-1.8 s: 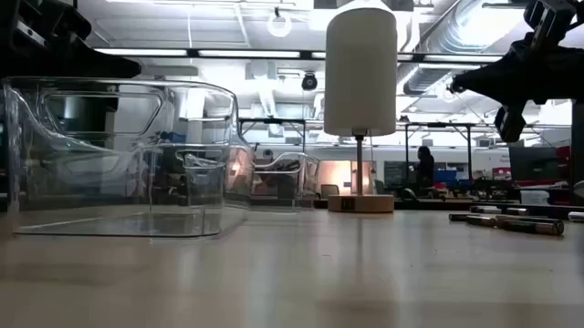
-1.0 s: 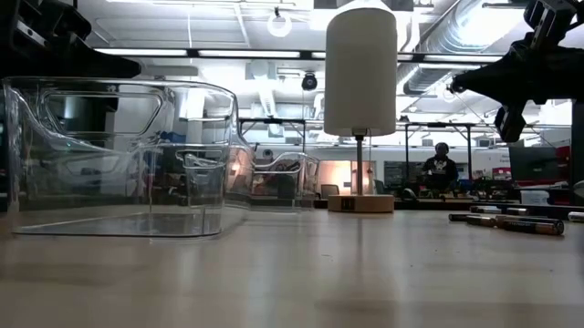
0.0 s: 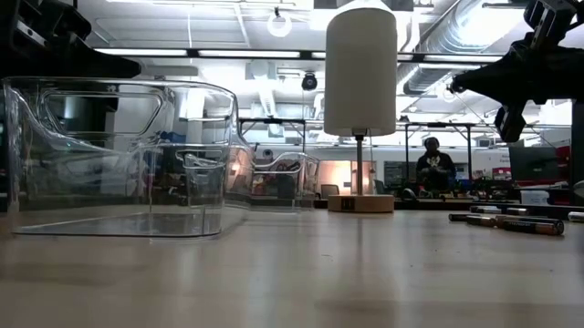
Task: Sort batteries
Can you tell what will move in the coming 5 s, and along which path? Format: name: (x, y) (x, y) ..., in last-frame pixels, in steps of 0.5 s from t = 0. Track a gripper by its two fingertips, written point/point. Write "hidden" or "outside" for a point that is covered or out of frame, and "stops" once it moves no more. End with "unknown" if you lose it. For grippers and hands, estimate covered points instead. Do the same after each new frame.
black and copper battery: (465, 218) (465, 218) (465, 218) (465, 218) (465, 218) (465, 218) (465, 218) (450, 208) (371, 160) (293, 112) (269, 136)
robot's left gripper: (140, 72)/(140, 72) (162, 7)/(162, 7) outside outside (236, 15)/(236, 15) (263, 52)/(264, 43) (245, 21)/(245, 9) (241, 28)/(242, 16) outside (205, 4)/outside (205, 3)/outside
robot's right gripper: (454, 83)/(454, 83) (454, 83)/(454, 83) (453, 84)/(453, 84) (466, 18)/(466, 18) (395, 11)/(395, 11) (425, 36)/(425, 36) (479, 178)/(477, 178) (471, 226)/(461, 219) (379, 143)/(379, 143) (276, 97)/(280, 100) (347, 94)/(354, 101)

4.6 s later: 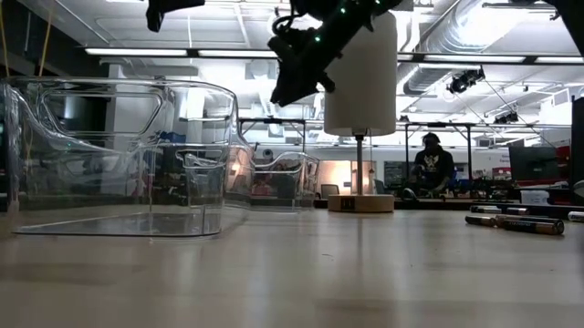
black and copper battery: (277, 102) (267, 145) (257, 187) (253, 207) stops
black and copper battery: (481, 220) (481, 220) (481, 220) (481, 220) (345, 135) hidden hidden hidden hidden hidden hidden
black and copper battery: (520, 220) (520, 220) (520, 220) (520, 220) (520, 220) (520, 220) (520, 220) (520, 220) (513, 217) (500, 210) (304, 98)
robot's right gripper: (273, 101)/(280, 104) (384, 107)/(394, 115) (473, 200)/(499, 200) (467, 239)/(491, 235) (324, 140)/(325, 141) (271, 100)/(279, 106) (417, 140)/(420, 145) (549, 194)/(538, 198) (539, 227)/(526, 224) (506, 214)/(505, 213) (303, 108)/(305, 110)

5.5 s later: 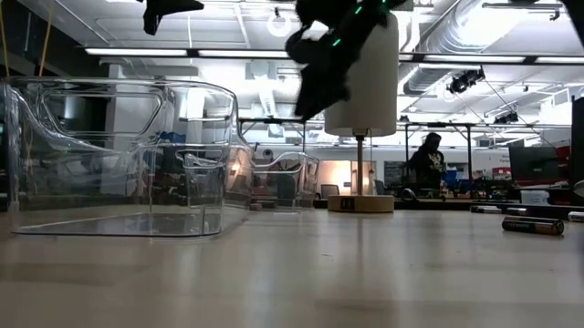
black and copper battery: (535, 224) (535, 224) (535, 224) (541, 224) (534, 224) (491, 222) (487, 222) (508, 222) (518, 222) (526, 222) (529, 222)
black and copper battery: (529, 227) (529, 227) (529, 227) (537, 227) (534, 227) (427, 225) (433, 229) (454, 233) (456, 234) (451, 233) (436, 230)
robot's right gripper: (296, 117)/(303, 121) (496, 161)/(505, 167) (516, 211)/(530, 214) (518, 239)/(530, 237) (514, 237)/(520, 236) (459, 213)/(459, 213) (466, 220)/(469, 220) (474, 234)/(485, 233) (483, 230)/(491, 228) (512, 227)/(518, 223) (524, 215)/(528, 212)

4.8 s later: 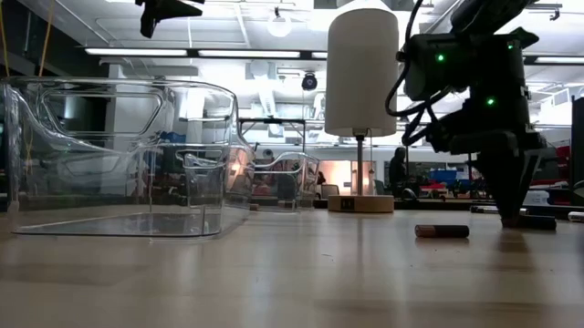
black and copper battery: (528, 222) (529, 222) (490, 203) (325, 141) (287, 196) hidden hidden hidden hidden hidden hidden
black and copper battery: (442, 231) (427, 228) (413, 225) (402, 223) (393, 220) (385, 219) (368, 213) (325, 171) (287, 118) hidden hidden
robot's left gripper: (203, 14)/(205, 4) (202, 14)/(205, 4) (202, 14)/(205, 4) (202, 14)/(205, 4) (202, 14)/(205, 4) (203, 15)/(205, 4) (206, 21)/(209, 11) (208, 25)/(211, 15) (208, 25)/(211, 16) (210, 28)/(213, 19) (213, 31)/(215, 22)
robot's right gripper: (511, 217)/(518, 213) (514, 227)/(519, 224) (512, 233)/(514, 232) (304, 106)/(306, 108) (288, 90)/(298, 104) (381, 183)/(378, 188) (376, 231)/(372, 229) (284, 140)/(285, 141) (290, 126)/(298, 129) (326, 119)/(331, 128) (567, 159)/(571, 162)

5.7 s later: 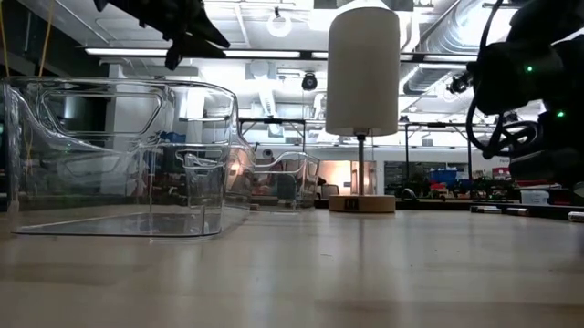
robot's left gripper: (226, 57)/(229, 48) (226, 56)/(229, 47) outside outside (211, 4)/outside (212, 7)/outside (215, 12)/(217, 1) (214, 15)/(216, 6) (218, 28)/(220, 20) (223, 38)/(226, 30) (224, 32)/(227, 24)
robot's right gripper: outside outside (403, 157)/(404, 157) (285, 114)/(289, 117) (321, 118)/(333, 124) (536, 190)/(565, 192) (564, 211)/outside outside outside outside outside

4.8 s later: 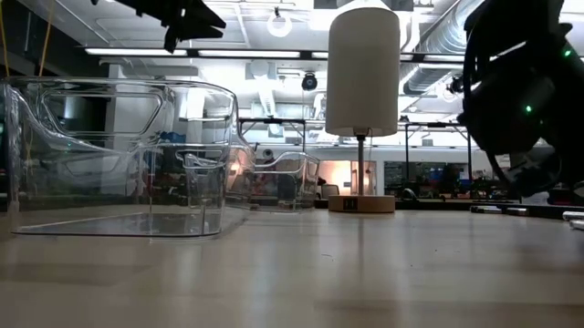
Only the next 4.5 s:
silver battery: (580, 225) (525, 223) (472, 221) (433, 219) (404, 218) (393, 217) (381, 216) (375, 216) (386, 216) (393, 217)
silver battery: (577, 217) (577, 217) (577, 217) hidden hidden hidden hidden (472, 219) (437, 216) (405, 213)
silver battery: hidden hidden hidden hidden hidden hidden hidden (471, 214) (452, 214) (438, 213)

